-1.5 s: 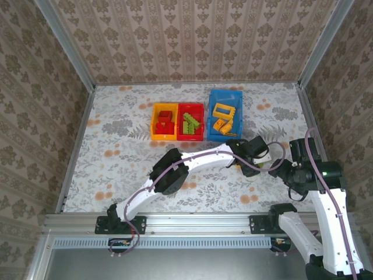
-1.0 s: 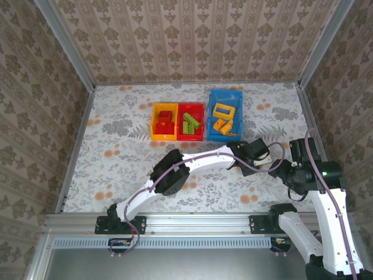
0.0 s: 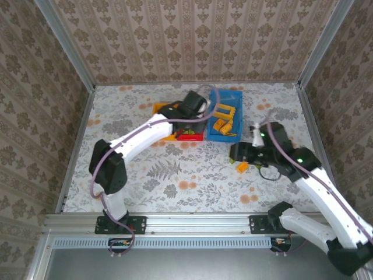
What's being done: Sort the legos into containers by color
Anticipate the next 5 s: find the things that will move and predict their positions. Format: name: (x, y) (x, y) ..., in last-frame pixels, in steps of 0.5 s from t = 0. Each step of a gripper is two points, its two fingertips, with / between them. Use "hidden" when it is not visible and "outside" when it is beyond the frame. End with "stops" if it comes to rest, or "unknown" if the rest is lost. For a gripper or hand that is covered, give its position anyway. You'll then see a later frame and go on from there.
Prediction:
robot's left gripper: (197, 121)/(203, 124) (157, 118)/(163, 119) (157, 126)/(166, 126) (167, 120)/(178, 121) (181, 132)/(193, 135) (189, 138)/(200, 141) (194, 140)/(205, 144) (197, 139)/(207, 143) (199, 134)/(210, 138) (199, 134)/(209, 138) (208, 145)/(218, 151)
robot's right gripper: (231, 151)/(243, 154) (191, 140)/(204, 138) (194, 139)/(207, 138) (227, 142)/(239, 146) (237, 154)/(247, 159) (240, 163)/(250, 170) (239, 164)/(249, 171) (237, 155)/(242, 158) (224, 127)/(230, 129) (223, 124)/(235, 126) (232, 120)/(245, 123)

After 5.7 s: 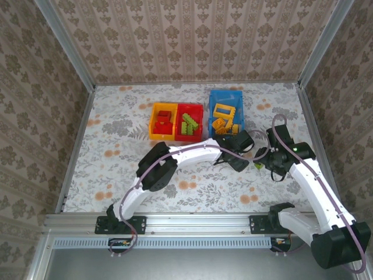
robot's left gripper: (232, 155)/(241, 165) (233, 158)/(237, 162) (215, 146)/(218, 148) (183, 121)/(187, 122) (188, 116)/(196, 116) (183, 118)/(193, 116) (193, 140)/(204, 145) (194, 145)/(205, 151) (182, 140)/(194, 145) (153, 133)/(167, 134) (146, 138)/(160, 139)
robot's right gripper: (259, 160)/(273, 167) (255, 163)/(268, 169) (238, 158)/(249, 161) (204, 146)/(215, 144) (206, 142)/(218, 140) (227, 144)/(241, 146) (252, 158)/(265, 167) (254, 161)/(262, 168) (231, 150)/(237, 152) (187, 131)/(193, 129) (187, 131)/(197, 126)

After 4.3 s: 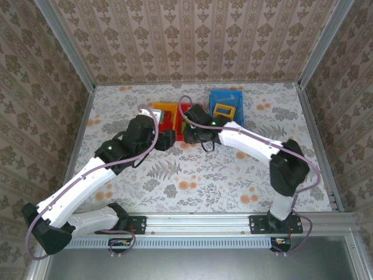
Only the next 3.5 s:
robot's left gripper: (159, 131)/(172, 133) (147, 137)/(161, 138) (143, 140)/(157, 141) (126, 146)/(146, 139) (106, 156)/(128, 153) (109, 143)/(129, 141) (109, 137)/(129, 135) (109, 136)/(129, 134)
robot's right gripper: (188, 136)/(195, 135) (188, 130)/(195, 128) (188, 132)/(200, 126) (220, 128)/(243, 123) (262, 146)/(285, 149) (254, 130)/(275, 132) (257, 129)/(278, 132) (256, 127)/(276, 130)

